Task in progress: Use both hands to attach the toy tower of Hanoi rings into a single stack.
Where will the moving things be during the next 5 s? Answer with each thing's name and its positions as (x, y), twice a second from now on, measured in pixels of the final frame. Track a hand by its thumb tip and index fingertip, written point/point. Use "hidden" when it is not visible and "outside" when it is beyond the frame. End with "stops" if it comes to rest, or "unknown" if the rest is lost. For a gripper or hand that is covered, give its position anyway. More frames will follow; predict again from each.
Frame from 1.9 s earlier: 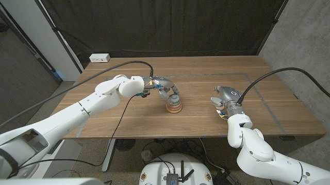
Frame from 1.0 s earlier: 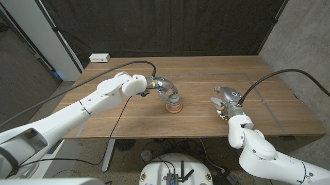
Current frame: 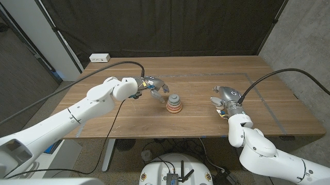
left robot hand: (163, 102)/(168, 91) (160, 101)/(163, 90) (155, 100)/(157, 90) (149, 99)/(152, 89) (146, 99)/(149, 90) (143, 100)/(145, 90) (141, 99)/(143, 89) (140, 97)/(141, 87) (139, 95)/(139, 85) stops
right robot hand: (211, 98)/(213, 90) (209, 98)/(211, 90) (209, 97)/(211, 90) (210, 97)/(211, 89) (211, 98)/(212, 91) (211, 99)/(213, 91) (212, 99)/(214, 91) (212, 100)/(215, 92) (214, 101)/(217, 92) (215, 103)/(219, 93) (216, 104)/(221, 95)

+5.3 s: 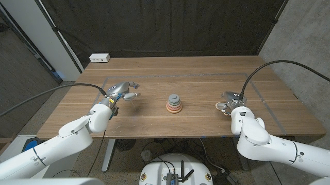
robot's right hand: (220, 103) (223, 105) (223, 105) (221, 106) (220, 107) (222, 109) (220, 111) (220, 113) (219, 111) (220, 110) (220, 108)

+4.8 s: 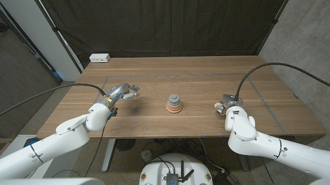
small beige ring: (219, 106) (219, 103) (218, 99) (217, 96) (214, 94) (209, 93) (202, 91) (196, 90) (189, 89) (182, 88) (177, 88)
right robot hand: (217, 107)/(221, 102) (217, 105)/(221, 99) (217, 101)/(221, 95) (216, 98)/(220, 92) (213, 96)/(217, 90) (208, 96)/(211, 89) (202, 94)/(204, 87) (196, 93)/(197, 85) (190, 92)/(190, 84) (184, 92)/(183, 83) (179, 92)/(177, 84)

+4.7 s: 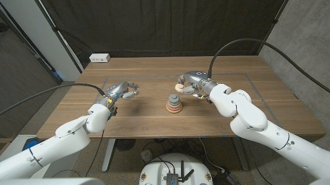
small beige ring: (179, 88) (176, 89) (173, 90) (173, 92) (173, 93) (173, 94) stops
right robot hand: (181, 91)/(180, 83) (178, 92)/(176, 84) (176, 92)/(173, 85) (175, 94)/(172, 86) (175, 95)/(173, 88) (175, 96)/(173, 89) (175, 97)/(173, 90) stops

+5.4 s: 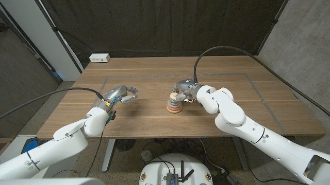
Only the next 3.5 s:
left robot hand: (137, 97)/(137, 91) (137, 96)/(137, 90) (137, 95)/(137, 90) (136, 95)/(136, 89) (138, 94)/(137, 87) (141, 93)/(140, 86) (144, 92)/(142, 85) (145, 92)/(143, 85)
right robot hand: (176, 99)/(174, 91) (176, 99)/(173, 90) (179, 97)/(178, 89) (183, 96)/(184, 87) (193, 96)/(194, 86) (204, 97)/(205, 87) (211, 98)/(213, 88) (214, 98)/(217, 87)

